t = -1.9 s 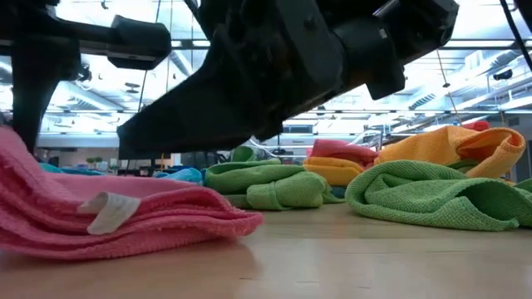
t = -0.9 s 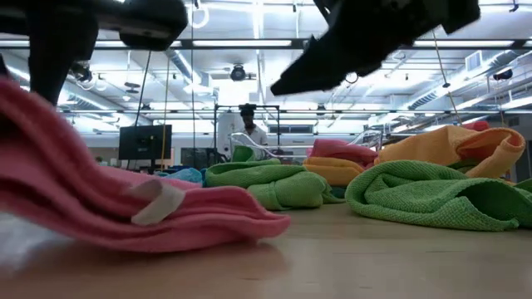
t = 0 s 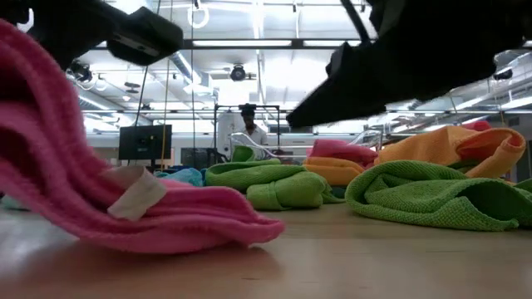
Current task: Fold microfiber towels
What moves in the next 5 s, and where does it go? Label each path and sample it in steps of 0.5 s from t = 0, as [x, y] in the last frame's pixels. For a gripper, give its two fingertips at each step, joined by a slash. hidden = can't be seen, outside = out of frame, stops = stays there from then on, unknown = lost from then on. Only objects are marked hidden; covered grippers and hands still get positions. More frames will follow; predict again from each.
pink microfiber towel: [96, 170] [145, 141] [195, 112] [295, 112] [316, 125] [319, 128] [321, 132] [324, 135] [313, 136] [302, 137] [318, 132]
robot's left gripper: [21, 140]/[14, 139] [52, 76]/[44, 73] [110, 48]/[105, 43] [224, 44]/[223, 38] [247, 72]/[248, 68] [251, 81]/[253, 77] [260, 84]/[262, 80] [260, 81]/[263, 75] [207, 74]/outside [249, 100]/[259, 12] [206, 169]/[185, 153]
robot's right gripper: [308, 109]/[289, 122] [304, 61]/[285, 95] [328, 74]/[303, 104] [444, 72]/[369, 98] outside/[402, 12] outside outside/[322, 35] [334, 37]/[322, 70] [333, 81]/[332, 83] [326, 85]/[326, 87] [350, 62]/[349, 65]

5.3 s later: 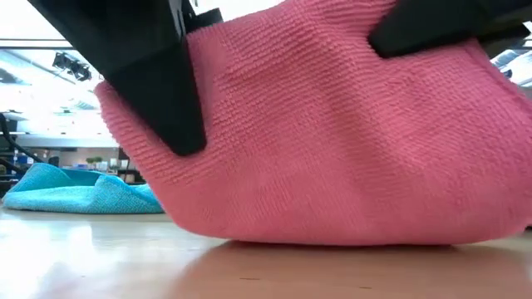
pink microfiber towel: [332, 129] [395, 133] [424, 175] [445, 184] [458, 188] [464, 194] [466, 194] [466, 196] [464, 202] [462, 207] [461, 208]
robot's left gripper: [201, 156]/[190, 151] [279, 107]/[277, 105] [321, 162]/[319, 161] [349, 159]/[347, 157] [371, 173]/[370, 174] [387, 182]/[387, 183] [393, 177]/[395, 178] [392, 176]/[396, 177] [380, 132]/[376, 129] [410, 118]/[391, 120] [438, 170]/[415, 212]
robot's right gripper: [374, 52]/[371, 56] [483, 109]/[473, 114] outside outside outside outside outside outside/[504, 161] outside outside/[514, 160] outside

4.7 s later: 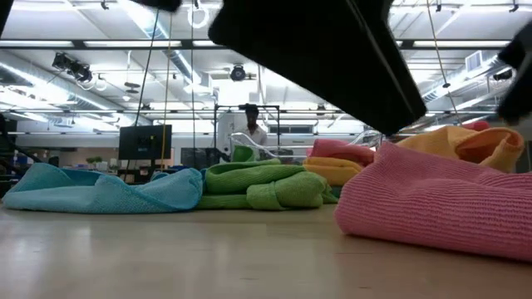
pink microfiber towel: [461, 208] [461, 208] [461, 210] [463, 208] [471, 190] [476, 175] [478, 169] [476, 169] [462, 167] [453, 130] [453, 93]
robot's left gripper: [410, 126]/[393, 138] [443, 170]/[422, 224] [426, 187]/[400, 248] [411, 200]/[401, 235] [431, 212]/[433, 216] [432, 168]/[437, 166] [441, 149]/[446, 146] [444, 147]/[451, 143] [454, 90]/[500, 45] [440, 98]/[489, 73] [357, 60]/[368, 47]
robot's right gripper: outside/[511, 113] outside outside outside outside outside/[518, 81] outside/[484, 129] outside/[510, 164] [523, 177]/[511, 174] [481, 101]/[475, 103] [488, 73]/[482, 75]

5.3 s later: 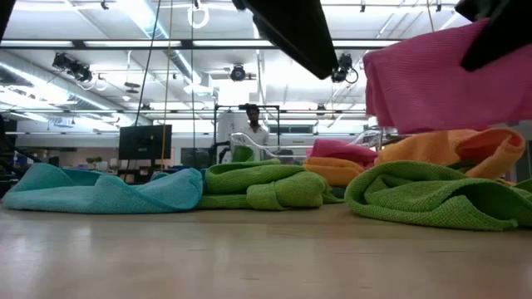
pink microfiber towel: [453, 80] [381, 65] [338, 61] [326, 73] [320, 90] [315, 107] [306, 106] [300, 92] [321, 89] [355, 98] [373, 104]
robot's left gripper: [322, 75]/[325, 67] [290, 90]/[282, 91] [305, 106]/[303, 107] [258, 176]/[256, 177] [177, 60]/[175, 60] [140, 52]/[134, 52] [91, 59]/[82, 58] [82, 66]/[74, 65] [77, 82]/[69, 82] [76, 87]/[70, 87] [76, 86]/[71, 86]
robot's right gripper: [462, 69]/[458, 70] [378, 61]/[378, 62] [334, 51]/[336, 53] [323, 67]/[325, 69] [322, 90]/[324, 92] [317, 107]/[319, 110] [312, 108]/[314, 110] [300, 84]/[302, 85] [319, 84]/[321, 85] [349, 93]/[351, 93] [367, 100]/[370, 100]

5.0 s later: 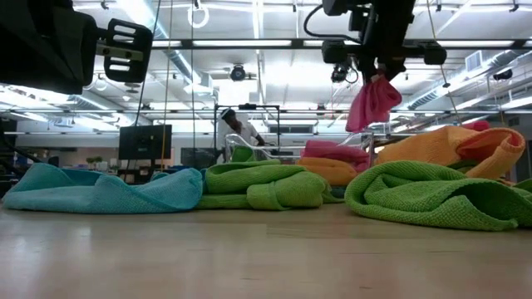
pink microfiber towel: [373, 104] [383, 109] [386, 121] [374, 127] [358, 129] [346, 135] [340, 138] stops
robot's left gripper: [76, 86]/[71, 86] [125, 81]/[122, 81] [157, 57]/[153, 56] [154, 64]/[150, 62] [155, 61]/[151, 60] [154, 63]/[150, 62] [155, 62]/[149, 60] [154, 64]/[148, 62] [152, 68]/[146, 66] [153, 68]/[147, 66] [152, 74]/[143, 71]
robot's right gripper: [367, 100]/[370, 100] [380, 104]/[383, 104] [384, 117]/[386, 116] [368, 124]/[371, 123] [345, 132]/[348, 132] [336, 140]/[339, 140] [324, 147]/[330, 146] [308, 135]/[332, 137] [307, 114]/[331, 116] [307, 147]/[331, 152] [303, 117]/[327, 121]

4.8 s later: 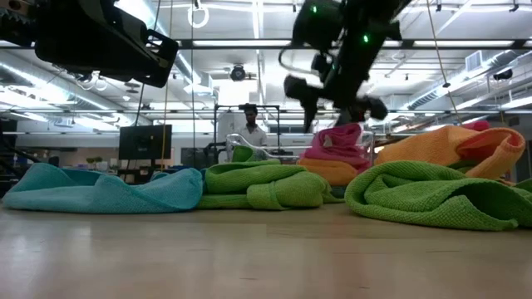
robot's left gripper: [153, 68]/[145, 65] [149, 79]/[142, 79] [174, 86]/[171, 86] [138, 113]/[131, 110] [132, 112]/[128, 110] [180, 119]/[179, 119] [191, 123]/[190, 123] [166, 129]/[164, 127] [91, 144]/[87, 143] [138, 150]/[135, 154] [169, 173]/[164, 187]
robot's right gripper: [304, 132]/[328, 137] [299, 110]/[320, 112] [277, 78]/[284, 84] [273, 65]/[283, 82] [272, 67]/[285, 86] [273, 77]/[282, 87] [256, 68]/[263, 79] [261, 81]/[264, 85] [264, 90]/[266, 93] stops

